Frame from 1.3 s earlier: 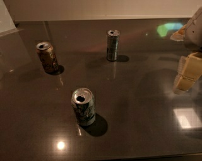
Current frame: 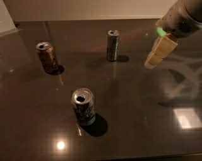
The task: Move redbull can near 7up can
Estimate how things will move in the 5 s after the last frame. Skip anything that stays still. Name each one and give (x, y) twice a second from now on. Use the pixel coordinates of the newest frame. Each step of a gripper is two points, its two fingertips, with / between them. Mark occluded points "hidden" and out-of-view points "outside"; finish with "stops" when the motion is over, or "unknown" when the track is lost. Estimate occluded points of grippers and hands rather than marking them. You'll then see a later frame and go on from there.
slim silver Red Bull can: (113, 46) (113, 46) (113, 46) (113, 46) (113, 45) (114, 45) (116, 47) (120, 49) (125, 58) (125, 68) (122, 78)
robot gripper: (148, 66)/(157, 24) (135, 60)/(145, 24) (121, 54)/(133, 23) (111, 49)/(124, 24) (111, 47)/(119, 28) (110, 44)/(115, 32) (112, 45)/(115, 34) (116, 47)/(119, 36) (122, 56)/(124, 43) (124, 68)/(123, 53) (121, 78)/(119, 62)

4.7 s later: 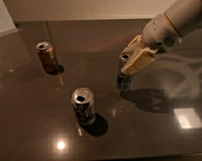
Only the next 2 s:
slim silver Red Bull can: (125, 72) (121, 80) (118, 86) (115, 90) (113, 94)
robot gripper: (124, 72)/(123, 56) (119, 82)/(117, 65) (116, 88)/(113, 71) (113, 92)/(110, 75) (110, 96)/(107, 79)

